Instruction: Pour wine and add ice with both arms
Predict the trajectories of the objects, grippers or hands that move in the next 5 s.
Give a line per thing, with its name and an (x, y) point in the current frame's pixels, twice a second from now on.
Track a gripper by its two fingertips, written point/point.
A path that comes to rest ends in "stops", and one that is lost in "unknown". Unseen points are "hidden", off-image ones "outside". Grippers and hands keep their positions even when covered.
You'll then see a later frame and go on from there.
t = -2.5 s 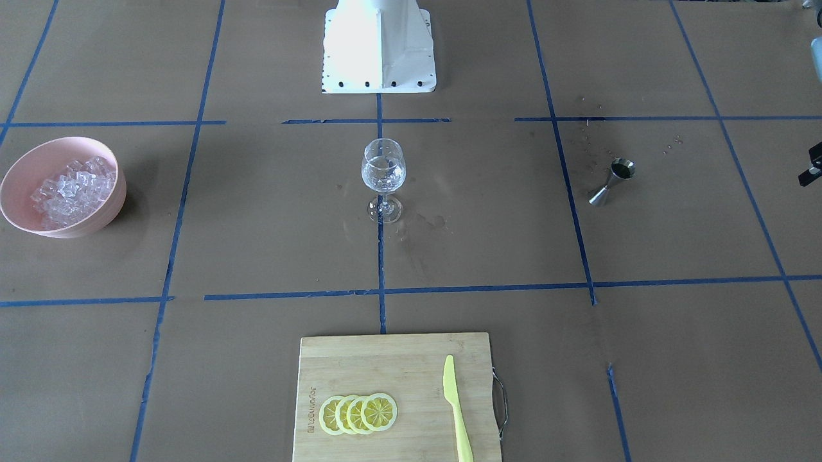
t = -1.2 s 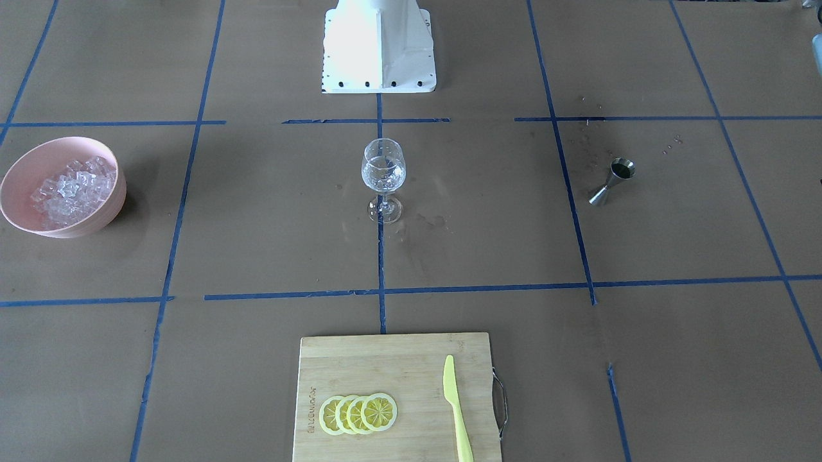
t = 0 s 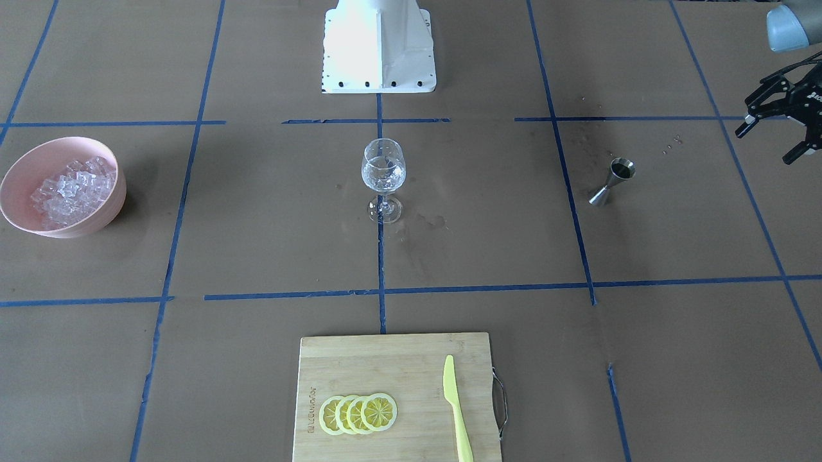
robot's left gripper: (786, 160)/(742, 135) (726, 155)/(686, 133) (671, 160)/(634, 141) (651, 165)/(613, 150) (641, 164)/(601, 153) (643, 178)/(602, 170) (642, 187)/(601, 182) (636, 191)/(596, 187) (632, 194)/(598, 191) (612, 193)/(600, 192) (605, 186)/(596, 184)

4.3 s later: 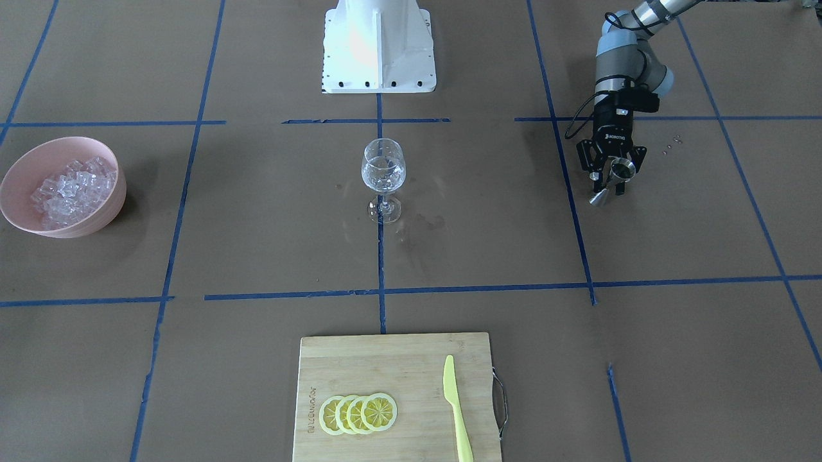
steel jigger: (613, 181) (609, 177) (582, 165) (552, 152) (522, 140) (496, 142) (470, 143) (455, 145) (446, 146) (434, 148) (424, 149)
robot's left gripper: (620, 194)/(598, 192) (609, 191)/(599, 190) (594, 176)/(584, 174) (558, 159)/(548, 156) (525, 153)/(514, 150) (500, 154)/(490, 152) (472, 156)/(462, 154) (454, 162)/(445, 158) (450, 161)/(441, 157) (444, 161)/(437, 158) (430, 163)/(424, 160)

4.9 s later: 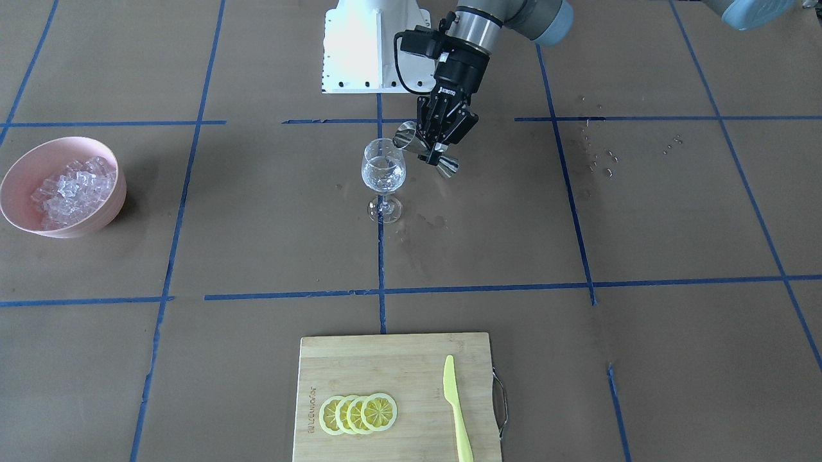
steel jigger: (425, 149) (423, 148) (421, 148) (420, 149) (424, 153) (427, 155) (439, 156) (465, 158) (491, 160) (531, 165) (594, 175)
robot's left gripper: (431, 163)/(425, 160) (427, 163)/(422, 160) (424, 161)/(421, 158) (424, 161)/(422, 159) (430, 166)/(430, 164) (431, 167)/(432, 164) (432, 164)/(432, 162) (464, 164)/(459, 162) (497, 171)/(488, 169) (539, 175)/(529, 173) (602, 188)/(591, 186)

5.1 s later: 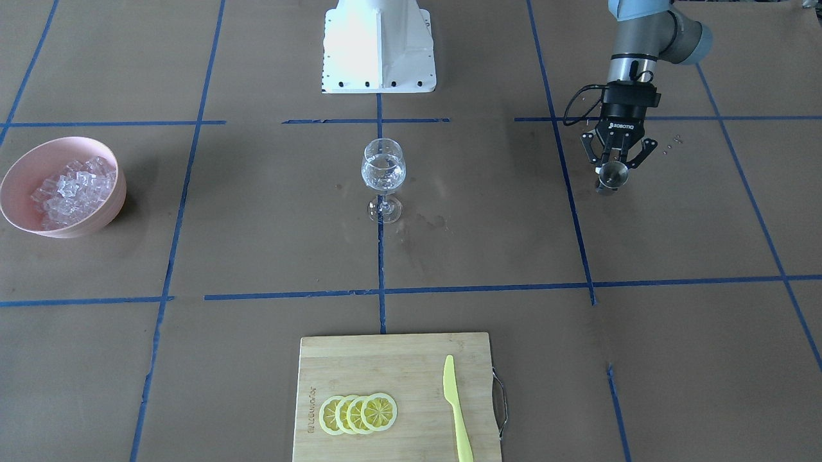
steel jigger: (611, 177) (622, 175) (640, 172) (654, 170) (651, 169) (648, 167) (645, 165) stops
robot's left gripper: (613, 190)/(602, 188) (621, 186)/(611, 185) (640, 183)/(631, 184) (657, 183)/(647, 184) (660, 181)/(650, 182) (650, 179)/(640, 179) (644, 177)/(634, 177) (641, 175)/(632, 175) (641, 175)/(632, 175) (642, 176)/(631, 175) (653, 172)/(620, 171)

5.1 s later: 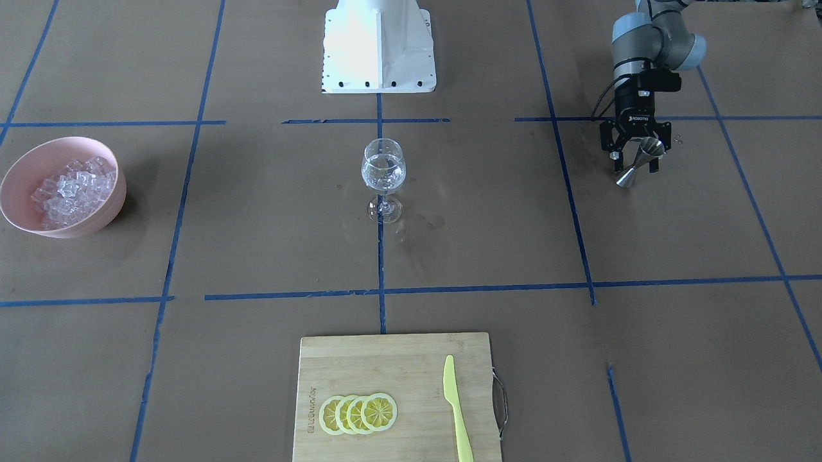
clear ice cube: (85, 185) (85, 185) (85, 185) (85, 185) (85, 185) (85, 185) (85, 185) (85, 185) (85, 185) (90, 184) (102, 183)
robot's left gripper: (656, 170)/(616, 168) (654, 168)/(614, 165) (646, 161)/(606, 153) (647, 147)/(609, 136) (663, 140)/(626, 126) (691, 139)/(653, 122) (730, 160)/(690, 142) (767, 185)/(725, 171) (773, 190)/(731, 179) stops
robot's right gripper: outside outside outside outside outside (19, 225)/outside (68, 207)/(18, 224) (78, 189)/(31, 202) (92, 185)/(50, 192) (87, 184)/(65, 187) (79, 176)/(67, 177)

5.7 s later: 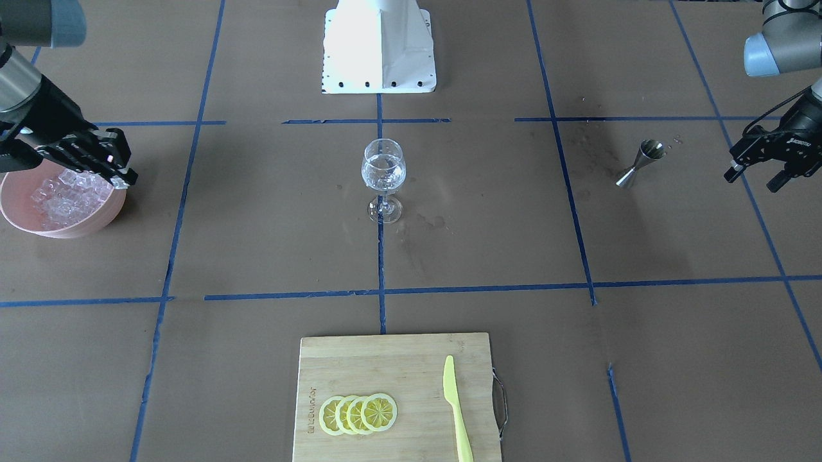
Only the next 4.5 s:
clear ice cube: (119, 182) (222, 164) (324, 145) (377, 142) (380, 155) (383, 167) stops
robot's left gripper: (769, 189)/(729, 180) (769, 189)/(729, 179) (769, 189)/(728, 179) (769, 188)/(728, 178) (769, 186)/(729, 175) (769, 186)/(730, 175) (776, 189)/(734, 176) outside/(801, 191) outside outside
robot's right gripper: (137, 177)/(124, 178) (290, 156)/(278, 156) (378, 138)/(365, 138) (394, 136)/(375, 135) (392, 141)/(347, 136) (286, 168)/(241, 162) (123, 200)/(71, 197) outside outside outside

